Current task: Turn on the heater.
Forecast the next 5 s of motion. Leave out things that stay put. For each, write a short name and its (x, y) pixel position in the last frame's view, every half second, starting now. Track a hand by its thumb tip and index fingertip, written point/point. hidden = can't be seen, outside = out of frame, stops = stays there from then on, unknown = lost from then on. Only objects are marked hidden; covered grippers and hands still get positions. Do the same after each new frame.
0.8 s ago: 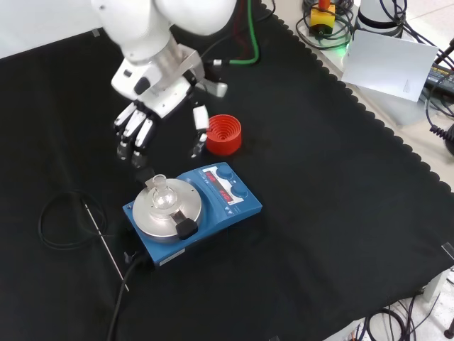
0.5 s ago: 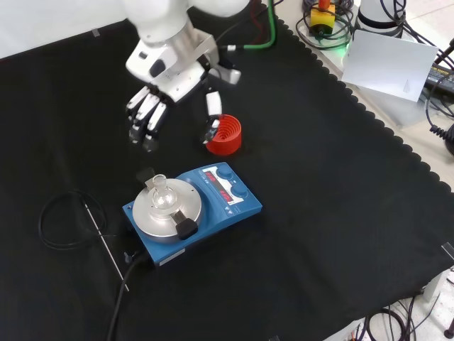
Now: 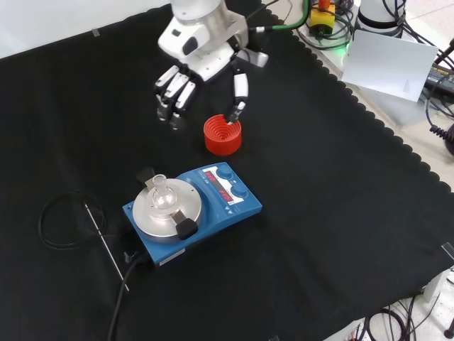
white five-fingered robot hand: (229, 123)/(177, 127) (253, 121)/(205, 126) (258, 131)/(219, 143) (256, 138)/(231, 157) (256, 143)/(231, 168) (260, 150)/(236, 180) (261, 151)/(237, 182) stops

